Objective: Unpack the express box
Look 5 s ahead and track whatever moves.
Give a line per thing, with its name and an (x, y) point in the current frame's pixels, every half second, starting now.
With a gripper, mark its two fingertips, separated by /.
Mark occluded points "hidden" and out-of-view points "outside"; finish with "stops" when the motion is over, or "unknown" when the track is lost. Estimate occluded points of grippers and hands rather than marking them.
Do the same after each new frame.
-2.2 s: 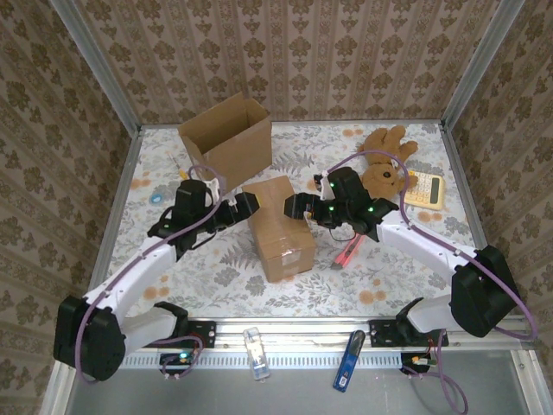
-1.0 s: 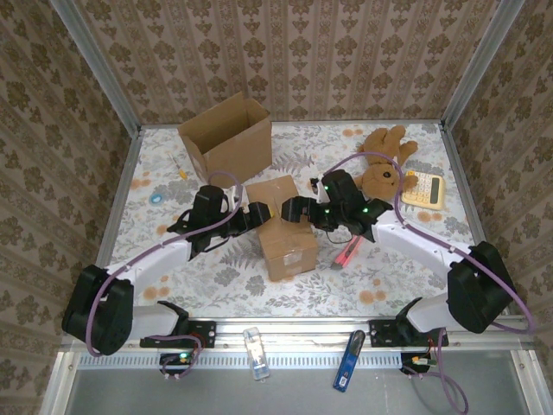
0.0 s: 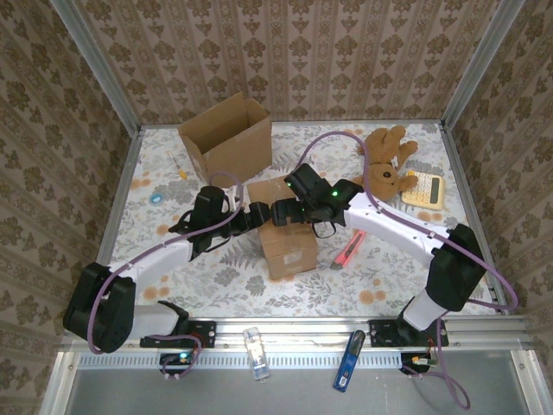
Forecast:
taped cardboard express box: (283, 227) (284, 227) (284, 227) (285, 227) (287, 227) (288, 227) (288, 226) (289, 225) (291, 225) (294, 225) (296, 225)
robot's right gripper: (279, 215)/(311, 211) (282, 217)/(313, 212) (285, 217)/(316, 210) (287, 216)/(318, 205) (296, 211)/(326, 195) (297, 213)/(330, 198) (288, 224)/(320, 211) (290, 224)/(321, 213) (298, 221)/(326, 210) (308, 207)/(328, 199) (315, 203)/(327, 198)

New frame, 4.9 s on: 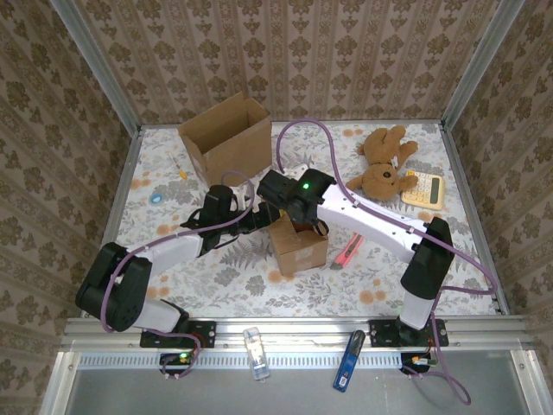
robot's left gripper: (265, 221)/(281, 214) (267, 222)/(282, 216) (267, 223)/(282, 216) (264, 221)/(280, 214) (263, 221)/(280, 214) (264, 222)/(281, 215) (264, 223)/(280, 216) (262, 225)/(279, 218) (263, 224)/(279, 218) (263, 224)/(280, 217) (263, 193)/(285, 193)
robot's right gripper: (313, 204)/(327, 198) (325, 201)/(332, 199) (325, 201)/(334, 200) (307, 199)/(326, 192) (301, 205)/(321, 190) (292, 196)/(309, 179) (295, 183)/(298, 180) (306, 176)/(306, 175) (322, 176)/(323, 176) (327, 175)/(328, 175) (332, 185)/(333, 185)

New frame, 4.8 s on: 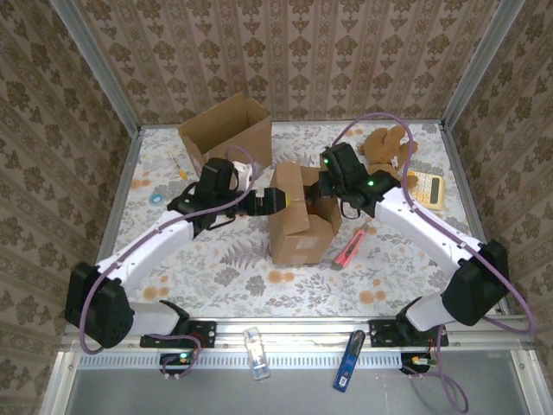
taped cardboard express box: (303, 215) (301, 227) (300, 233) (299, 234) (298, 234) (305, 233) stops
orange plush monkey: (308, 210) (304, 222) (299, 232) (298, 232) (297, 232) (300, 230) (299, 230) (299, 229) stops
robot's left gripper: (266, 204)/(287, 202) (258, 191)/(287, 198) (271, 205)/(303, 222) (258, 215)/(285, 229) (237, 224)/(258, 230) (267, 179)/(290, 198) (299, 196)/(308, 223) (301, 196)/(308, 219) (281, 184)/(294, 206) (290, 190)/(293, 195) (286, 185)/(286, 185)
robot's right gripper: (329, 179)/(330, 179) (331, 193)/(332, 194) (324, 200)/(325, 200) (327, 201)/(328, 201) (328, 201)/(329, 201) (329, 199)/(330, 200) stops

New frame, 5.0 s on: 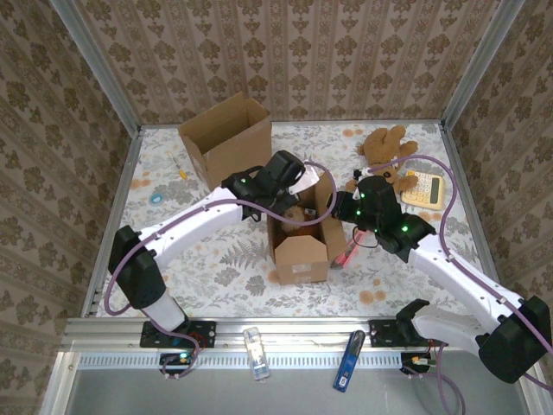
taped cardboard express box: (305, 230) (299, 228) (294, 225) (290, 224) (290, 223) (290, 222) (290, 221) (289, 220) (289, 219) (291, 221) (294, 228)
orange plush monkey: (299, 225) (294, 223) (288, 221) (285, 220) (285, 220) (285, 220) (285, 219) (285, 218) (284, 217) (283, 216) (282, 213)
robot's left gripper: (286, 185)/(287, 186) (275, 177)/(276, 178) (272, 176)/(272, 176) (271, 180)/(272, 181) (271, 180)/(271, 180) (269, 179)/(269, 179) (268, 178)/(268, 178) (269, 177)/(269, 177) (265, 177)/(266, 178) (264, 176)/(265, 177) (259, 182)/(259, 182)
robot's right gripper: (330, 198)/(333, 199) (321, 195)/(330, 193) (293, 219)/(293, 218) (275, 224)/(275, 223) (280, 219)/(281, 218) (284, 219)/(285, 218) (288, 215)/(289, 214) (279, 228)/(296, 218) (282, 227)/(295, 222) (288, 225)/(289, 224) (288, 219)/(290, 218)

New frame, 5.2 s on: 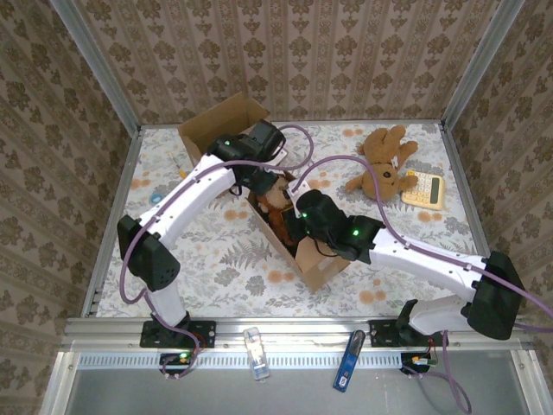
taped cardboard express box: (296, 232) (283, 216) (266, 206) (257, 199) stops
orange plush monkey: (282, 211) (282, 202) (303, 187) (340, 159) (341, 150) (342, 145) (341, 158) (340, 169) stops
robot's left gripper: (257, 182)/(258, 182) (241, 176)/(242, 177) (225, 175)/(225, 176) (217, 170)/(218, 171) (218, 166)/(226, 169) (217, 155)/(249, 165) (212, 139)/(248, 149) (192, 152)/(228, 158) (179, 165)/(213, 164) (162, 177)/(196, 175) (142, 199)/(175, 192)
robot's right gripper: (285, 211)/(287, 210) (288, 210)/(290, 209) (307, 191)/(309, 191) (346, 163)/(348, 162) (353, 138)/(355, 138) (343, 142)/(344, 142) (339, 164)/(341, 165) (332, 162)/(349, 166) (328, 143)/(357, 148) (356, 127)/(390, 129) (381, 184)/(418, 183)

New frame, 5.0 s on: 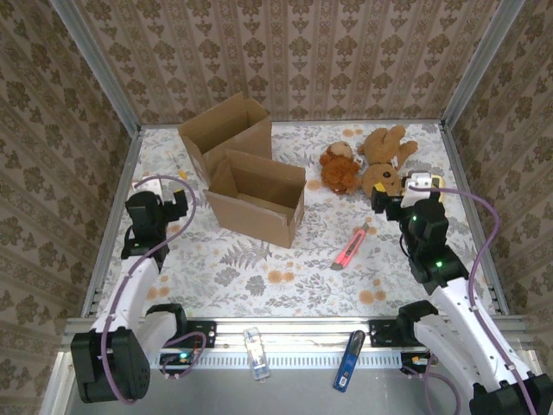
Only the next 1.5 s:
robot's left gripper: (142, 198)/(176, 192) (161, 214)/(190, 210) (166, 198)/(195, 197) (171, 193)/(200, 194)
robot's right gripper: (381, 183)/(418, 183) (380, 210)/(414, 211) (372, 203)/(403, 203) (370, 190)/(399, 190)

